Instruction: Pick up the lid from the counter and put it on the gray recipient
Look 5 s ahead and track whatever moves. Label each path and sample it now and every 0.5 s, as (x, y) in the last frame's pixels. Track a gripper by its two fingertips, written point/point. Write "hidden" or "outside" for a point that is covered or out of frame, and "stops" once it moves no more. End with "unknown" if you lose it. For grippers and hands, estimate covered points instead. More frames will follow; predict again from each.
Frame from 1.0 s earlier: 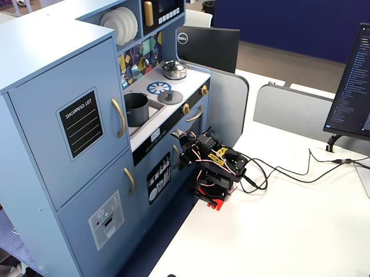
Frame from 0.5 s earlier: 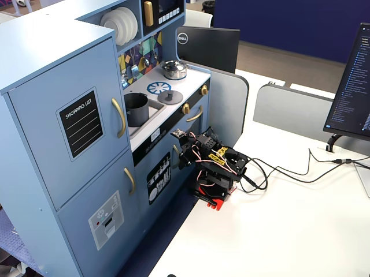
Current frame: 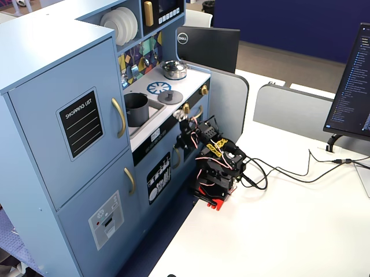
gray round lid: (170, 97) (170, 97) (170, 97) (170, 97) (170, 97) (168, 96) (159, 89) (151, 83) (137, 93) (135, 97) (135, 99)
black robot gripper: (174, 148)/(176, 146) (177, 104)/(180, 103) (171, 97)/(184, 94) (164, 96)/(176, 92) (164, 96)/(172, 93) (162, 94)/(168, 92) (154, 88)/(159, 85) (146, 81)/(150, 78) (132, 92)/(135, 89) (127, 96)/(131, 93) (127, 101)/(131, 98)

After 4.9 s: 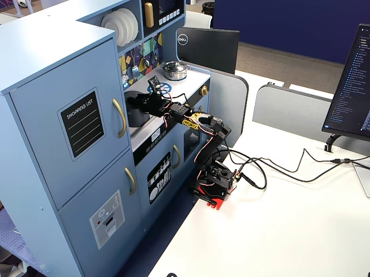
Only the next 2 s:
black robot gripper: (127, 101)/(130, 98) (129, 102)/(134, 97) (132, 105)/(140, 99) (162, 137)/(167, 131) (174, 168)/(176, 166)

